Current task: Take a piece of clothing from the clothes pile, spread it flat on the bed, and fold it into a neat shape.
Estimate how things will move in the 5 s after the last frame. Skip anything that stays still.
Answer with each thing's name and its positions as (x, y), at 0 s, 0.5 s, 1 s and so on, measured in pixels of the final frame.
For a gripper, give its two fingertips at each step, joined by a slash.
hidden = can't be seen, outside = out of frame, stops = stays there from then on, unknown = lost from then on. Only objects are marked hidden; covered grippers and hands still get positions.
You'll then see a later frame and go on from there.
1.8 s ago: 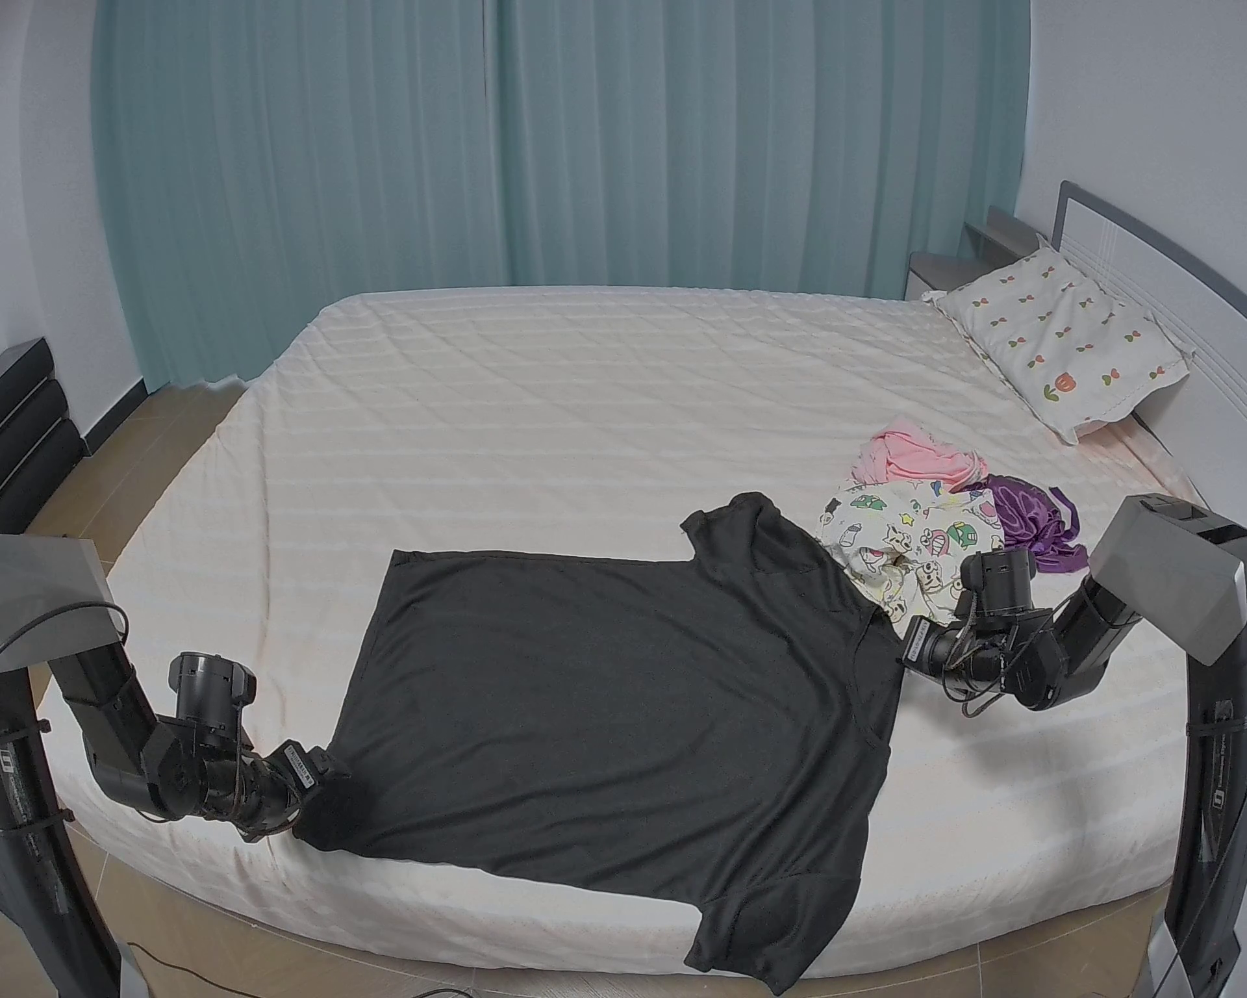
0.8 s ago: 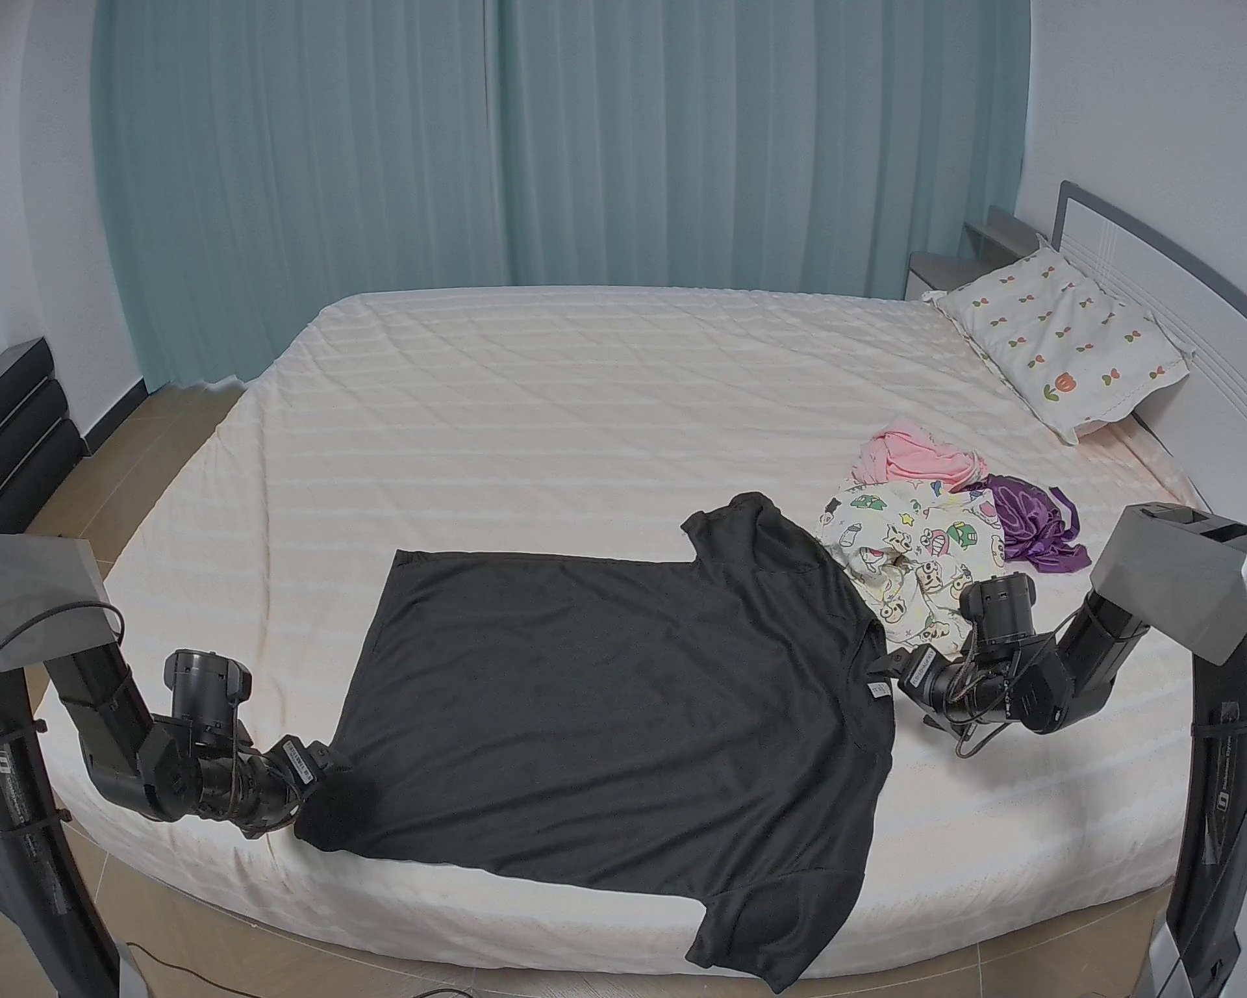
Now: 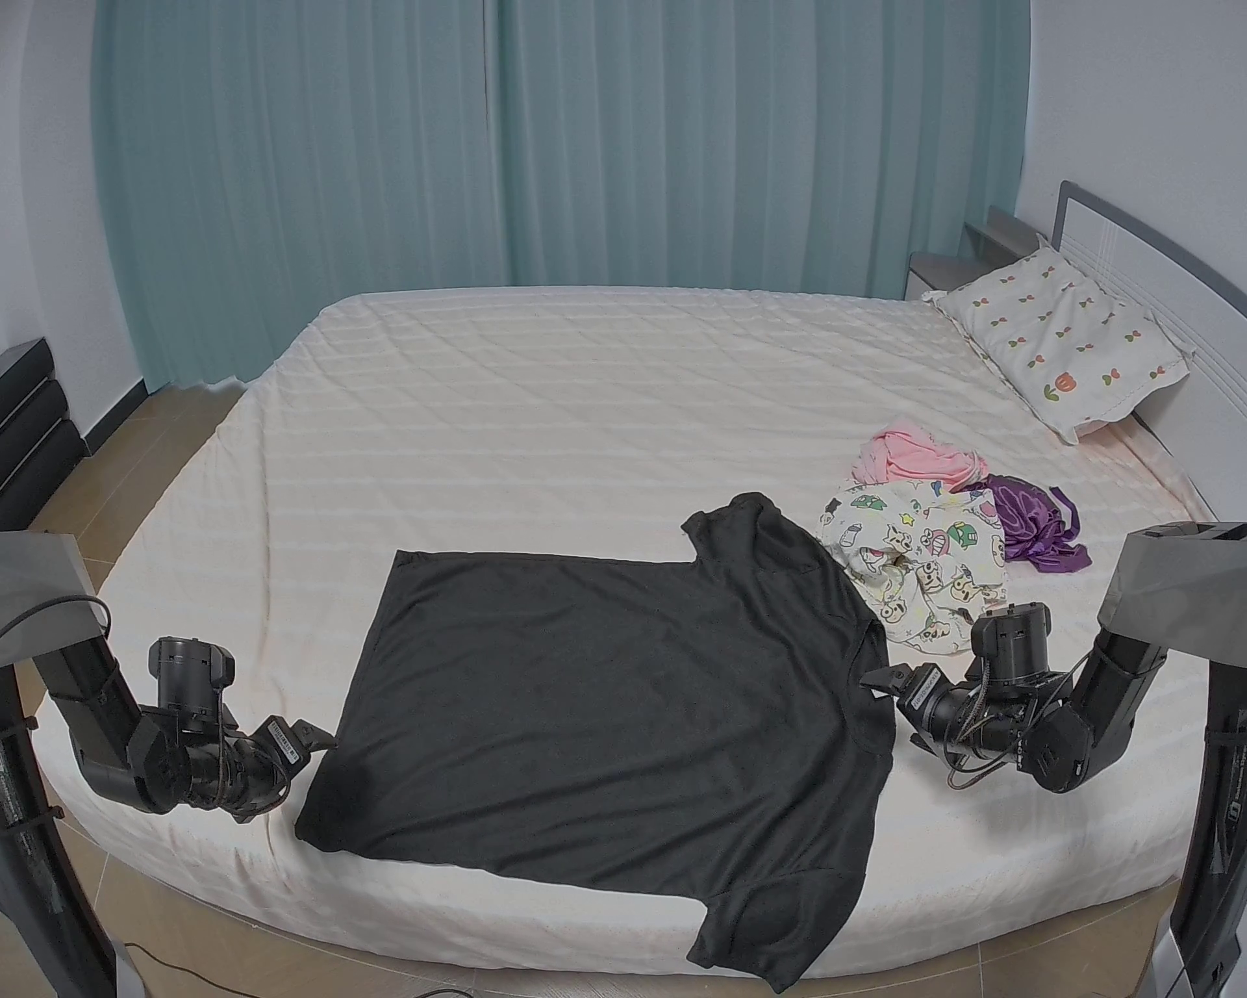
black T-shirt: (635, 727) (672, 733) (674, 755) (674, 775) (674, 776) (674, 776) (671, 774) (663, 772) (659, 761) (661, 735) (661, 703)
robot's left gripper: (277, 795)/(330, 743) (277, 796)/(330, 744) (288, 787)/(340, 731) (323, 714)/(374, 656) (379, 600)/(429, 546) (411, 613)/(467, 574) (426, 596)/(440, 587) (395, 573)/(398, 570) (372, 594)/(418, 545) (362, 639)/(411, 581) (342, 738)/(392, 679)
robot's right gripper: (865, 679)/(912, 734) (864, 686)/(912, 741) (860, 687)/(908, 741) (858, 684)/(906, 738) (854, 687)/(903, 741) (843, 696)/(892, 746) (840, 705)/(890, 754) stops

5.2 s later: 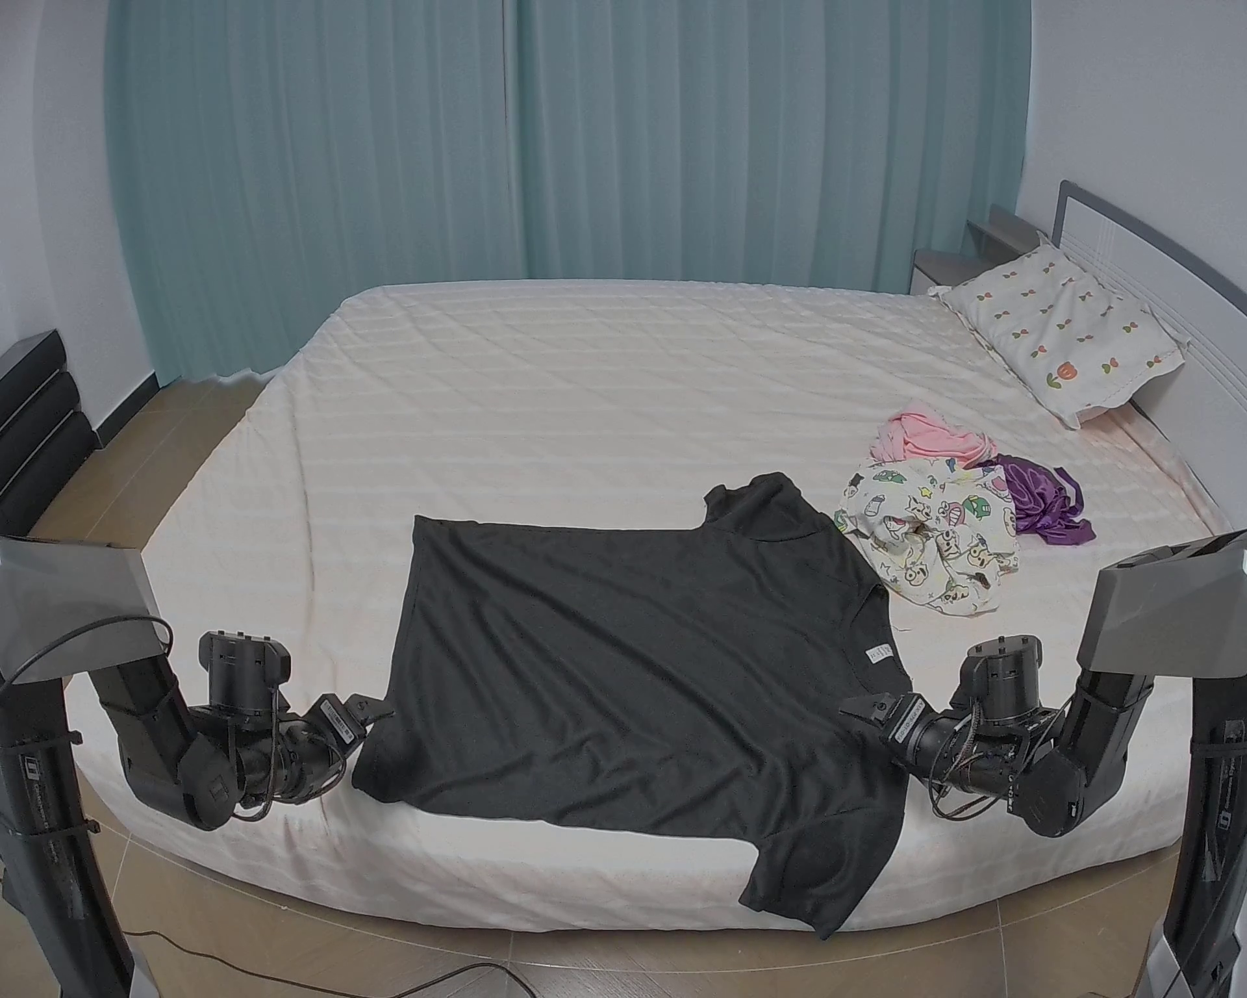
black T-shirt: (659, 682) (659, 677) (656, 674) (653, 676) (653, 671) (651, 665) (647, 661) (645, 659) (645, 659) (648, 671) (652, 687)
robot's left gripper: (337, 765)/(389, 710) (341, 777)/(403, 731) (361, 777)/(365, 774) (341, 792)/(344, 790) (340, 799)/(344, 796) (341, 797)/(345, 795) (343, 796)/(346, 794) (342, 796)/(346, 794) (342, 796)/(346, 794) (342, 798)/(345, 796) (337, 819)/(342, 817)
robot's right gripper: (846, 705)/(895, 755) (846, 704)/(895, 755) (855, 727)/(913, 762) (854, 718)/(915, 749) (898, 700)/(902, 701) (872, 638)/(885, 642) (866, 677)/(925, 704) (833, 815)/(902, 826) (810, 847)/(886, 845) (877, 864)/(881, 864) (920, 887)/(924, 886)

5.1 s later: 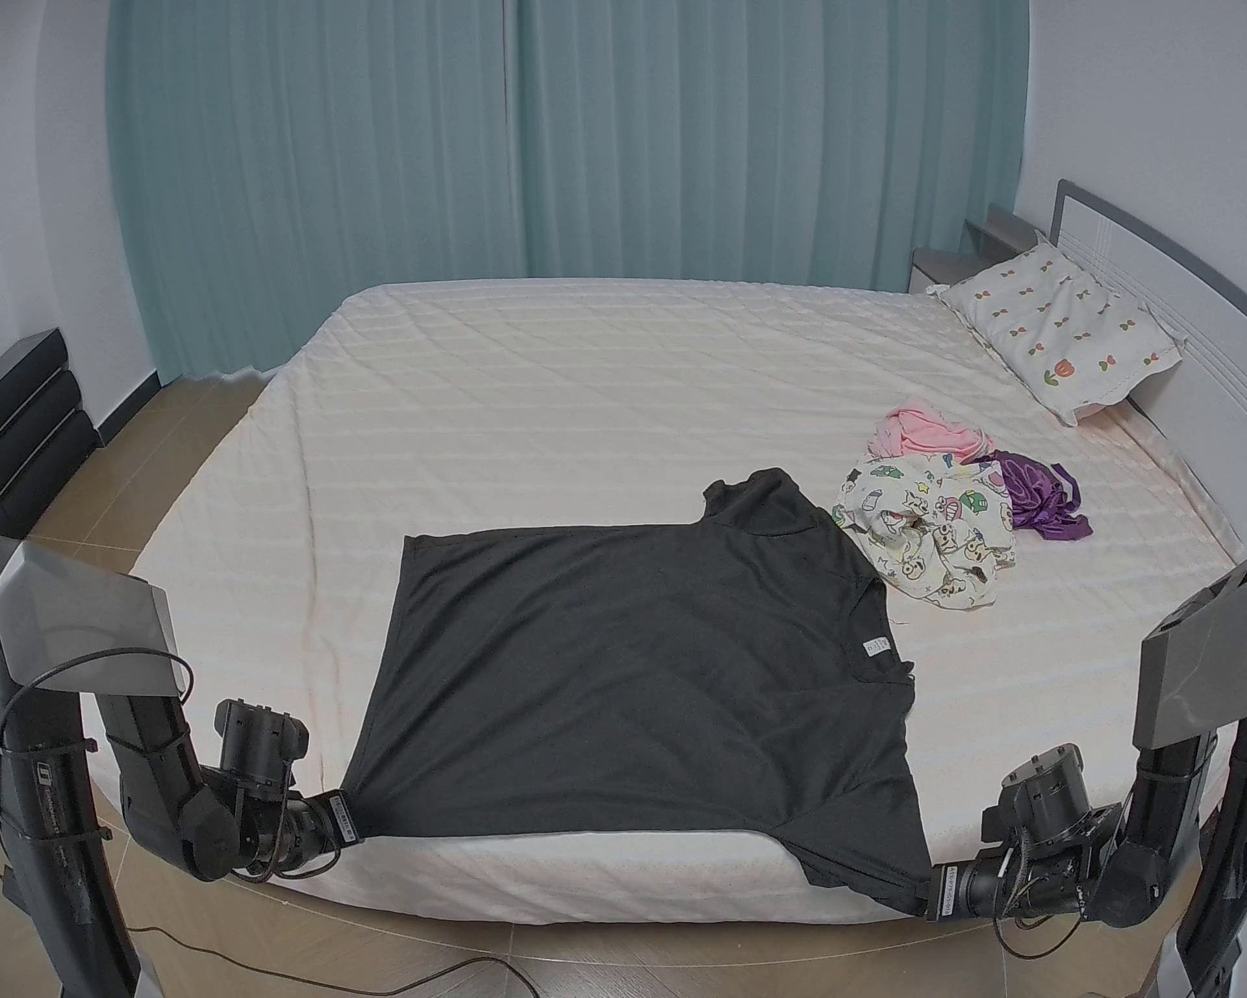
black T-shirt: (653, 690) (655, 711) (657, 725) (654, 714) (652, 702) (651, 690) (651, 681) (651, 681) (650, 675) (648, 669) (647, 666)
robot's left gripper: (337, 826)/(341, 825) (334, 868)/(339, 867) (334, 904)/(338, 904) (331, 862)/(336, 861) (334, 838)/(339, 837) (334, 783)/(339, 781) (320, 779)/(325, 777) (314, 806)/(318, 804) (334, 736)/(338, 734) (353, 699)/(357, 696) (354, 684)/(358, 682)
robot's right gripper: (921, 888)/(925, 887) (945, 908)/(949, 907) (962, 910)/(967, 909) (957, 847)/(961, 847) (934, 776)/(938, 776) (933, 698)/(937, 698) (940, 674)/(943, 675) (952, 693)/(955, 694) (933, 647)/(936, 648) (912, 626)/(916, 627) (903, 614)/(906, 615)

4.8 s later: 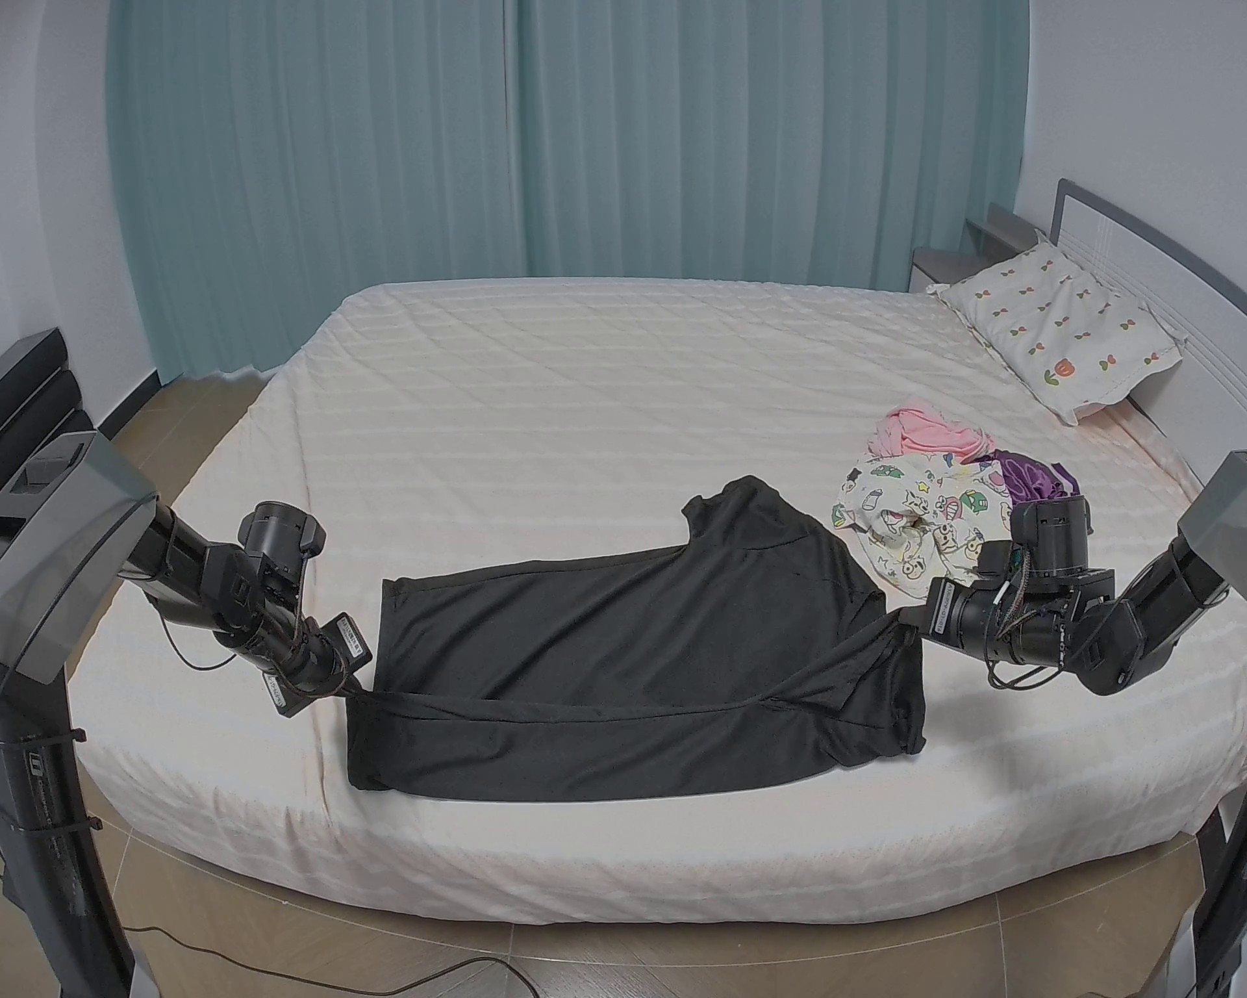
robot's left gripper: (353, 691)/(356, 689) (361, 681)/(365, 678) (347, 693)/(393, 659) (314, 715)/(376, 666) (315, 751)/(377, 700) (323, 699)/(379, 640) (344, 701)/(401, 646) (379, 690)/(391, 681) (372, 691)/(375, 688) stops
robot's right gripper: (903, 615)/(907, 616) (900, 607)/(903, 609) (890, 612)/(893, 614) (890, 640)/(894, 642) (893, 671)/(922, 694) (858, 648)/(918, 690) (846, 649)/(904, 698) (846, 653)/(903, 699) (854, 631)/(915, 664) (841, 663)/(877, 681) (873, 627)/(876, 629)

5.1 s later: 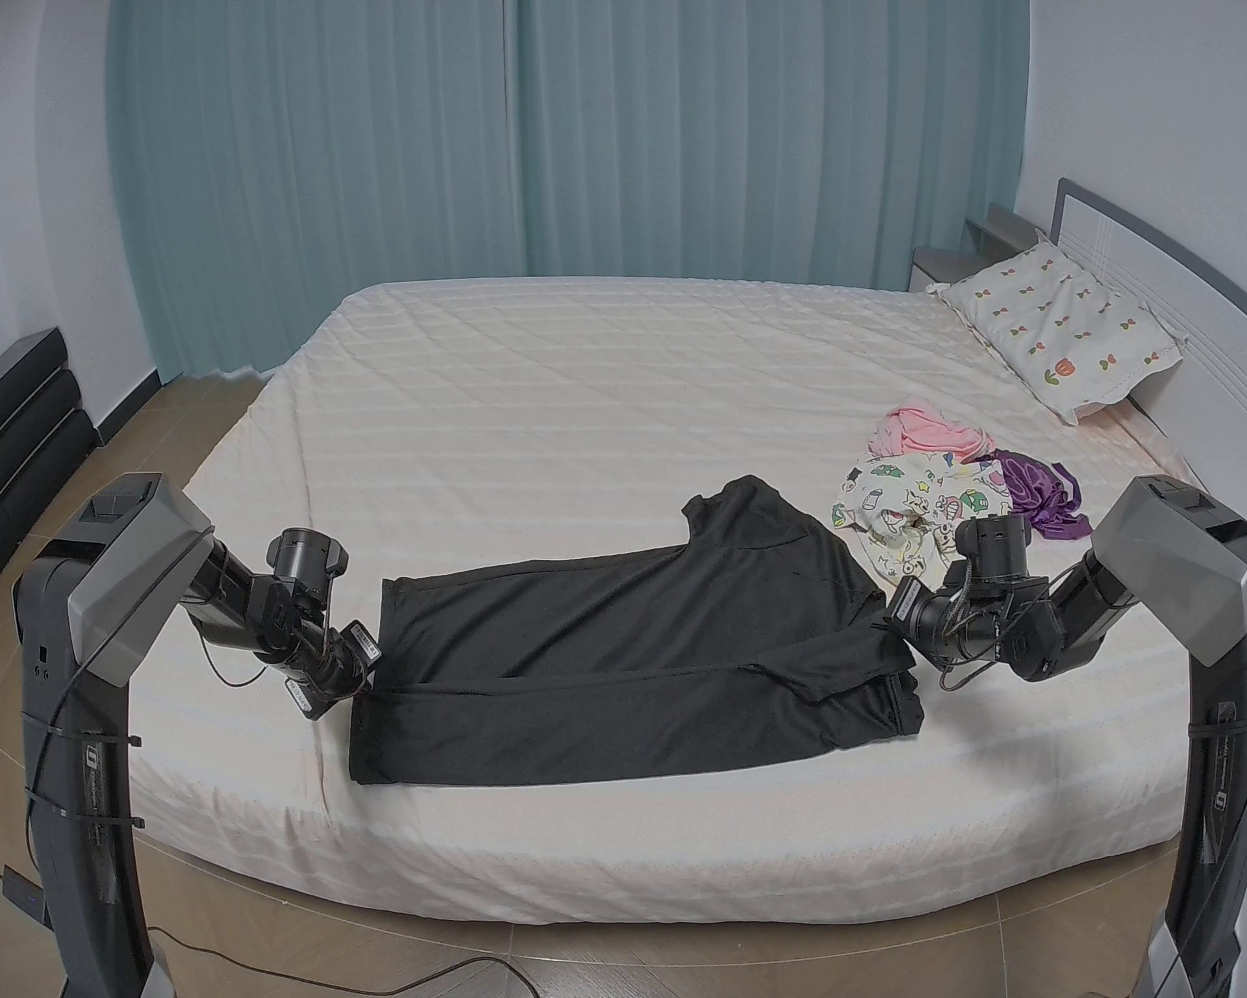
robot's left gripper: (362, 690)/(365, 687) (361, 677)/(365, 674) (330, 703)/(386, 651) (324, 726)/(374, 663) stops
robot's right gripper: (878, 619)/(881, 622) (871, 628)/(874, 631) (856, 594)/(906, 644) (817, 646)/(872, 702) (804, 646)/(863, 702) (789, 669)/(851, 721) (818, 683)/(826, 690) (832, 673)/(836, 676) (848, 669)/(853, 671) (846, 670)/(866, 680) (817, 654)/(899, 693)

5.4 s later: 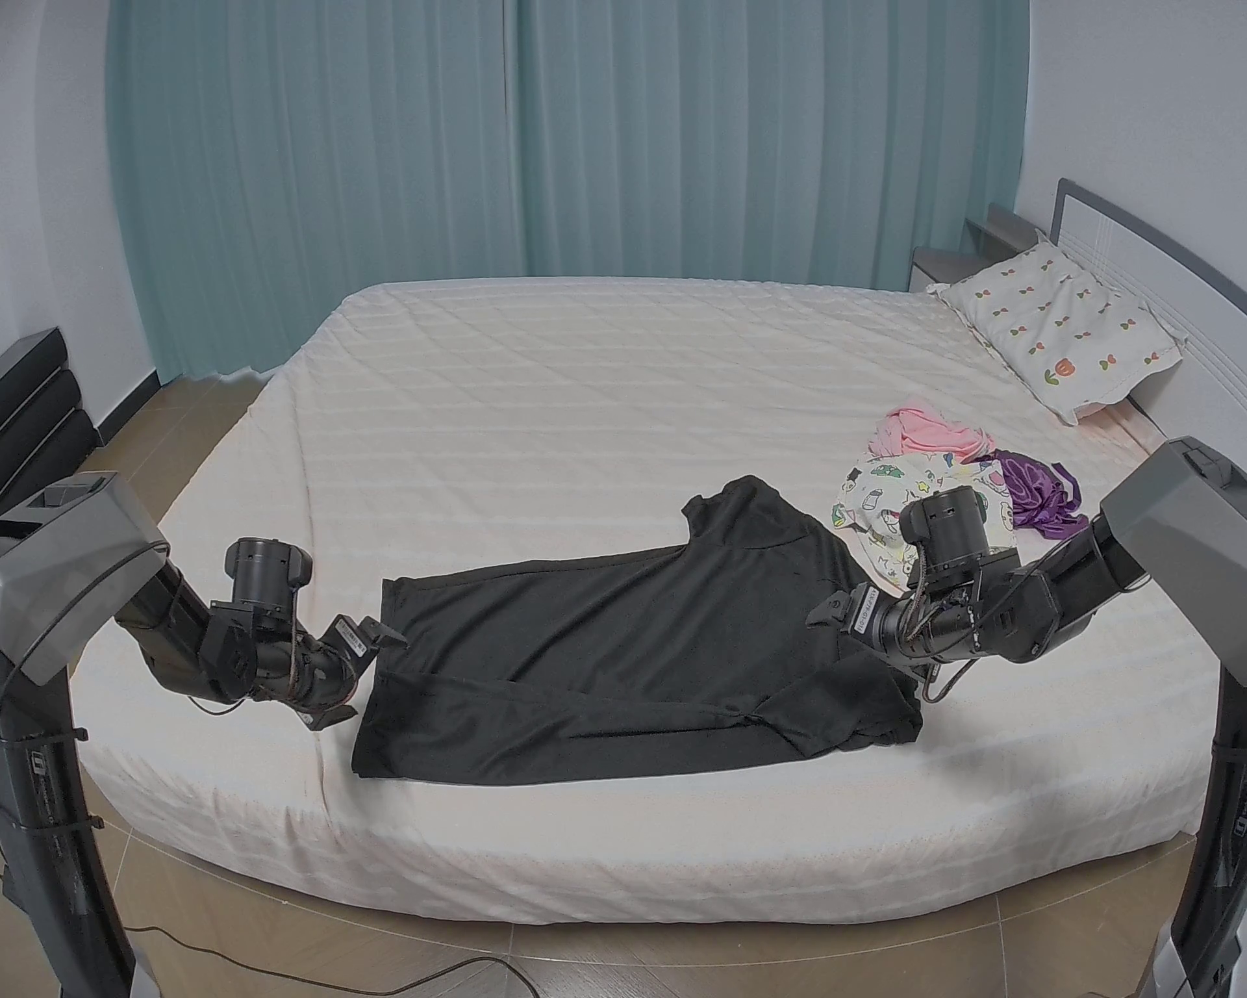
black T-shirt: (647, 657) (647, 657) (647, 661) (648, 688) (649, 709) stops
robot's left gripper: (352, 710)/(400, 645) (380, 693)/(437, 641) (360, 695)/(414, 637) (356, 717)/(418, 669) (358, 733)/(426, 697) (379, 721)/(383, 718) (368, 725)/(372, 723) (360, 724)/(364, 721) (351, 725)/(354, 723) (348, 726)/(351, 724) (311, 731)/(374, 687)
robot's right gripper: (813, 621)/(884, 661) (810, 623)/(871, 664) (832, 629)/(884, 678) (840, 638)/(893, 685) (843, 658)/(896, 699) (841, 678)/(898, 708) (855, 702)/(879, 714) (871, 690)/(875, 692) (872, 687)/(875, 689) (867, 690)/(878, 697) (866, 646)/(909, 694)

